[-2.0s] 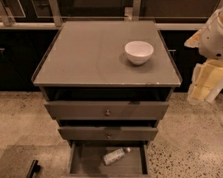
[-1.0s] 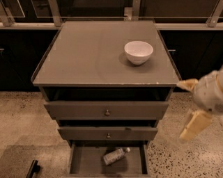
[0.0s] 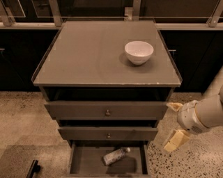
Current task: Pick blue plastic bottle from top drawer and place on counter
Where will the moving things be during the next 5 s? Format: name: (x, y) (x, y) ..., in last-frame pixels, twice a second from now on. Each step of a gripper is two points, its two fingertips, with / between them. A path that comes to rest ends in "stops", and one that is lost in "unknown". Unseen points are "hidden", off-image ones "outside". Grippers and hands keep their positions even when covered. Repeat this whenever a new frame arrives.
robot gripper with yellow fingers: (167, 104)/(166, 150) (157, 118)/(153, 160) (144, 129)/(140, 167) (142, 134)/(138, 170) (142, 135)/(136, 170) (139, 135)/(132, 169) (136, 135)/(128, 168) (132, 138)/(124, 170) (129, 143)/(121, 172) (128, 144)/(120, 173) (127, 145)/(119, 171)

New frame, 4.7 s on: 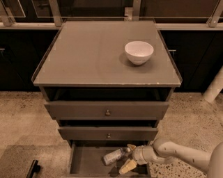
robot gripper with yellow fingers: (127, 145)/(120, 173) (127, 145)/(119, 171) (127, 144)/(118, 169) (127, 144)/(117, 167) (125, 143)/(114, 166) (122, 142)/(111, 164) (121, 142)/(110, 164) (121, 142)/(110, 164) (121, 142)/(110, 165) stops

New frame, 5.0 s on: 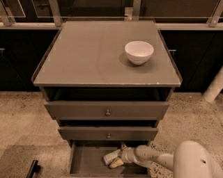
plastic bottle with white label: (115, 156) (113, 155) (112, 154) (112, 154) (112, 154) (114, 155) (115, 158) (115, 160) (116, 161) (118, 161) (120, 159)
robot gripper with yellow fingers: (122, 143)/(110, 167) (118, 145)/(111, 161) (116, 147)/(111, 159) (116, 147)/(111, 158) (117, 148)/(112, 159) (119, 149)/(114, 160) (121, 153)/(115, 164) (121, 155)/(115, 166) (122, 153)/(117, 167) (125, 152)/(120, 167) (127, 151)/(122, 166)

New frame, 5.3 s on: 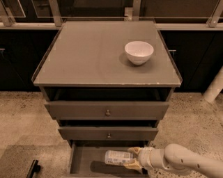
plastic bottle with white label: (121, 159) (120, 147) (119, 134) (117, 129) (116, 124) (112, 116) (107, 104) (102, 87) (97, 71) (90, 60) (88, 57)
robot gripper with yellow fingers: (128, 150)/(123, 165) (126, 138)/(122, 153) (125, 124)/(122, 140) (124, 118)/(121, 136) (122, 112)/(119, 132) (119, 104)/(117, 124) (113, 90)/(114, 111) (107, 71)/(111, 94) (101, 54)/(105, 78) (94, 46)/(98, 67) (92, 44)/(94, 63)

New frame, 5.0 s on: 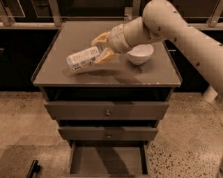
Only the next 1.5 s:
robot gripper with yellow fingers: (92, 44)/(94, 63) (92, 46)/(95, 64) (92, 43)/(96, 67) (92, 37)/(98, 71)

